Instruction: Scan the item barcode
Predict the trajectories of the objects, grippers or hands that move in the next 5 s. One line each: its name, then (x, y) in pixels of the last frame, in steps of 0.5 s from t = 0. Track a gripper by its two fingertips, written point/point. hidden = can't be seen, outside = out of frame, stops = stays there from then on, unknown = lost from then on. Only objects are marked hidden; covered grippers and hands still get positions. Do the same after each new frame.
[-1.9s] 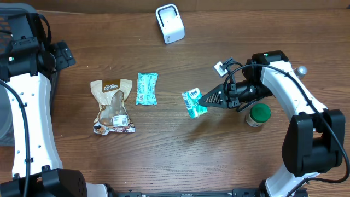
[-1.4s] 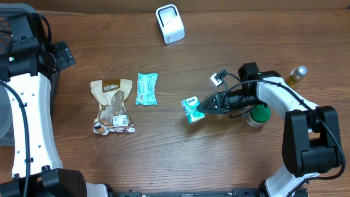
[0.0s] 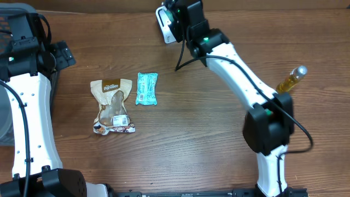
small teal tissue pack: (173, 15) (171, 9) hidden hidden (226, 61) (238, 73) (252, 89) (255, 92) stops
robot's right gripper: (180, 17)/(180, 17) (177, 11)/(177, 11) (176, 17)/(176, 17) (179, 19)/(179, 19) (222, 43)/(222, 43) (254, 78)/(254, 78) (235, 79)/(260, 82) (204, 78)/(226, 81) (201, 79)/(223, 82) stops

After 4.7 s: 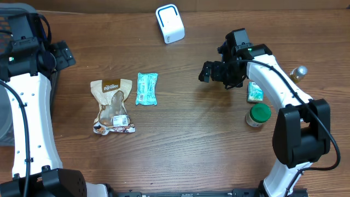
teal wipes packet: (147, 89) (147, 89) (147, 89) (147, 89) (147, 89) (147, 89) (154, 90) (171, 94) (182, 98) stops
robot's right gripper: (201, 79)/(223, 82) (201, 79)/(223, 82) (201, 79)/(223, 82) (195, 68)/(216, 71) (155, 75)/(177, 74) (151, 81)/(164, 81) (151, 86)/(157, 86) (188, 94)/(188, 94) (188, 99)/(207, 104) (202, 109)/(209, 110) (193, 112)/(201, 112)

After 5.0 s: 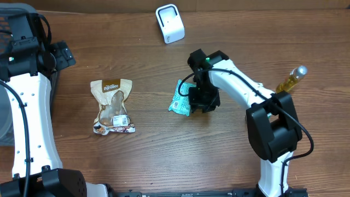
robot's right gripper: (193, 112)/(201, 112) (180, 114)/(188, 114) (196, 109)/(196, 109) (158, 111)/(161, 111) (176, 88)/(178, 88) (175, 103)/(177, 102) (170, 86)/(177, 84) (177, 90)/(182, 88) (173, 91)/(189, 87) (181, 103)/(193, 100) (180, 110)/(195, 106)

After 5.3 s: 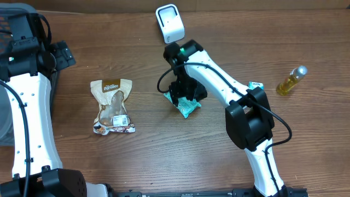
robot's right gripper: (178, 104)/(196, 100) (173, 108)/(192, 100) (176, 95)/(198, 89) (189, 92)/(215, 86) (180, 98)/(205, 91) (176, 108)/(200, 95) (178, 106)/(185, 101) (177, 112)/(188, 104) (180, 108)/(187, 102) (177, 101)/(186, 94) (173, 100)/(184, 91)

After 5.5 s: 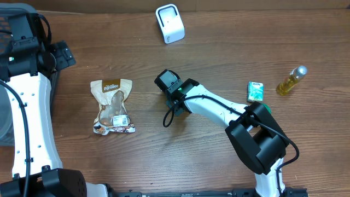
teal wipes packet: hidden hidden (168, 69) (167, 43) (170, 25) (171, 22) (171, 27) (172, 29) (175, 32) (173, 26) (165, 27)
robot's right gripper: (179, 104)/(185, 98) (183, 102)/(183, 102) (174, 79)/(174, 79) (171, 34)/(171, 34) (174, 25)/(174, 25) (174, 28)/(174, 28) (173, 34)/(173, 34) (175, 36)/(175, 36) (178, 40)/(178, 40) (176, 34)/(176, 34) (169, 32)/(169, 32)

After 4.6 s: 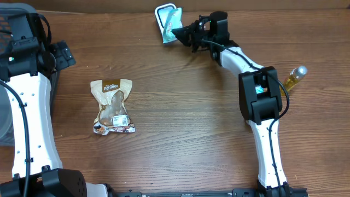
teal wipes packet: (172, 25) (166, 27) (170, 26) (186, 44) (209, 73) (227, 97) stops
robot's right gripper: (173, 34)/(173, 34) (171, 32)/(171, 32) (172, 34)/(172, 34) (186, 38)/(186, 38) (220, 83)/(220, 83) (223, 90)/(247, 91) (189, 81)/(213, 82) (162, 84)/(185, 82) stops

